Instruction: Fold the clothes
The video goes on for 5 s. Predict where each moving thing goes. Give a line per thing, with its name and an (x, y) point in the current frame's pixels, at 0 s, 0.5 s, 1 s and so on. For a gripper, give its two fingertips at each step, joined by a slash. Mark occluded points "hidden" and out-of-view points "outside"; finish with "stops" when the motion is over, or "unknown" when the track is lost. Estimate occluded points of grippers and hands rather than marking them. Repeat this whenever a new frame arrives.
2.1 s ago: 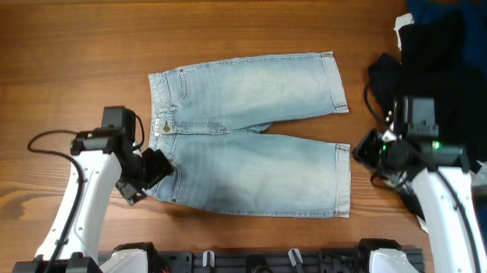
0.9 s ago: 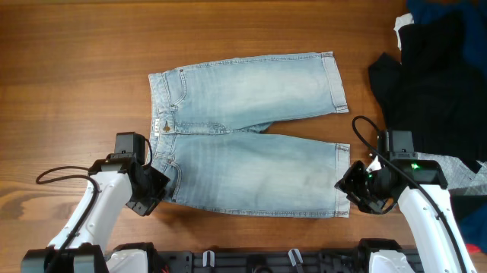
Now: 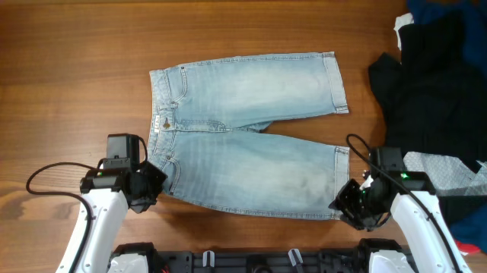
light blue denim shorts: (249, 136) (249, 136) (249, 136) (248, 136) (248, 136) (240, 133) (234, 134) (236, 125) (237, 119) (238, 115) (239, 114)
robot's left gripper: (158, 186)/(158, 186) (158, 186)/(158, 186) (158, 188)/(158, 188) (157, 192)/(158, 192) (157, 195)/(157, 195) (156, 190)/(156, 190) (148, 190)/(148, 189) (145, 160)/(145, 160) (144, 122)/(144, 122) (139, 112)/(139, 111) (133, 113)/(134, 112)
robot's right gripper: (331, 206)/(340, 216) (326, 211)/(335, 222) (327, 209)/(333, 219) (327, 213)/(333, 222) (329, 214)/(329, 214) (341, 189)/(341, 189) (358, 167)/(359, 167) (349, 112)/(349, 113) (337, 86)/(338, 86) (323, 78)/(323, 78) (326, 72)/(326, 72)

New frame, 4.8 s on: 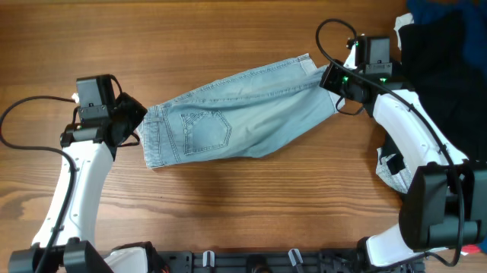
light blue denim shorts: (239, 114) (240, 114) (240, 114) (240, 115) (238, 118) (237, 120) (237, 119) (237, 119) (236, 121) (237, 124) (238, 125)
robot's left gripper: (133, 111)/(134, 110) (131, 112)/(138, 104) (140, 115)/(148, 107) (146, 113)/(146, 113) (141, 125)/(141, 125) (140, 129)/(142, 126) (136, 131)/(144, 122) (144, 130)/(146, 127) (148, 142)/(148, 142) (141, 147)/(141, 146) (136, 154)/(136, 154)
robot's right gripper: (325, 75)/(326, 75) (326, 73)/(326, 73) (326, 75)/(327, 75) (326, 75)/(326, 76) (326, 74)/(327, 75) (325, 76)/(326, 76) (325, 76)/(326, 76) (325, 76)/(326, 76) (325, 76)/(326, 76) (325, 73)/(326, 74) (320, 65)/(320, 66)

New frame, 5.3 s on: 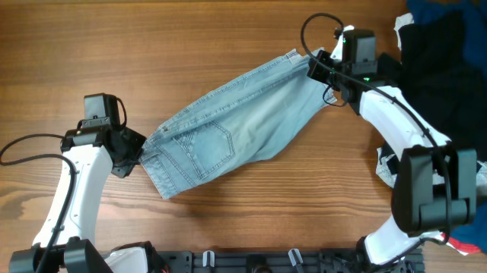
robot's left gripper: (134, 154)/(134, 154) (128, 153)/(130, 150) (151, 153)/(153, 150) (173, 173)/(179, 168) (179, 184)/(186, 177) (181, 194)/(189, 187) (182, 195)/(190, 187) (187, 200)/(196, 194) (180, 181)/(190, 173) (167, 164)/(177, 156) (154, 141)/(165, 133)
robot's right gripper: (311, 61)/(312, 61) (297, 47)/(324, 59) (321, 80)/(347, 97) (317, 88)/(341, 102) (309, 100)/(331, 112) (307, 98)/(327, 109) (317, 103)/(318, 103) (321, 114)/(321, 114) (322, 127)/(323, 127) (323, 134)/(323, 134) (323, 136)/(323, 136)

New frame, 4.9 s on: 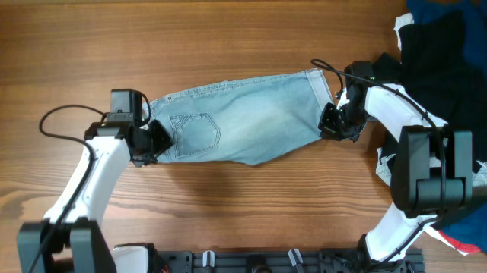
light blue denim shorts: (239, 118) (237, 118) (237, 118) (237, 118) (237, 118) (238, 118) (238, 118) (232, 117) (214, 113) (204, 107) (199, 105)
robot's left gripper: (157, 149)/(169, 139) (146, 136)/(155, 130) (146, 128)/(157, 120) (131, 128)/(151, 116) (117, 144)/(141, 125) (143, 135)/(157, 123) (154, 129)/(157, 126) (139, 130)/(140, 130) (122, 122)/(122, 122) (116, 95)/(117, 94) (120, 91)/(121, 91)
robot's right gripper: (323, 136)/(323, 136) (323, 136)/(323, 136) (323, 136)/(323, 136) (323, 136)/(323, 136) (323, 136)/(323, 136) (323, 136)/(323, 136) (323, 136)/(323, 136) (322, 132)/(325, 134) (326, 103)/(327, 103) (299, 106)/(300, 106) (288, 119)/(288, 119)

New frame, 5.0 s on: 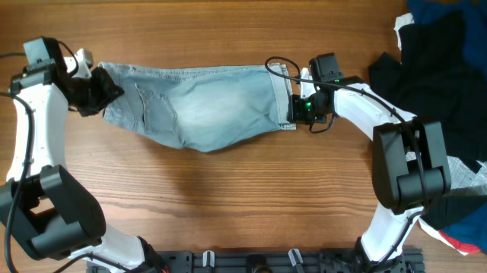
light blue denim shorts: (199, 105) (200, 99) (210, 99) (234, 101) (245, 103) (246, 105) (248, 107) (253, 107) (253, 109) (252, 120) (254, 137)
robot's left gripper: (120, 91)/(121, 91) (118, 76)/(119, 75) (139, 68)/(140, 68) (206, 65)/(207, 65) (233, 77)/(234, 77) (241, 74)/(243, 73) (246, 79)/(257, 73) (202, 86)/(217, 78) (202, 105)/(215, 101) (206, 142)/(214, 140) (226, 164)/(234, 164)
robot's right gripper: (288, 119)/(288, 119) (295, 129)/(296, 129) (297, 132)/(297, 132) (297, 132)/(297, 132) (297, 132)/(297, 132) (297, 132)/(297, 132) (297, 133)/(297, 133) (317, 114)/(318, 115) (287, 119)/(288, 119) (286, 132)/(286, 132) (297, 124)/(297, 124)

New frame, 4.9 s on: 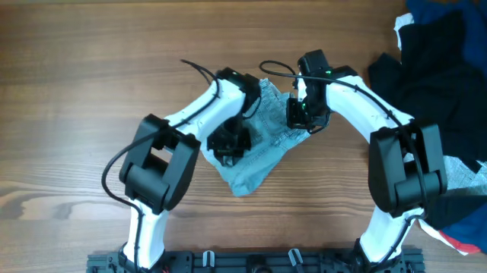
light blue denim shorts: (253, 137) (261, 136) (264, 135) (263, 140) (265, 140) (266, 140) (266, 140) (265, 141) (226, 133) (162, 119) (122, 111)
robot's left gripper: (224, 163)/(232, 163) (214, 114)/(236, 112) (204, 103)/(224, 99) (207, 143)/(220, 140) (218, 151)/(231, 150) (214, 105)/(242, 102) (229, 104)/(255, 105) (255, 116)/(260, 117) (214, 118)/(215, 118) (119, 99)/(121, 98) (71, 110)/(87, 100)
robot's right gripper: (294, 126)/(294, 126) (317, 116)/(317, 116) (325, 133)/(326, 134) (318, 137)/(318, 137) (312, 131)/(315, 132) (312, 131)/(315, 132) (312, 132)/(316, 132) (313, 133)/(316, 134) stops

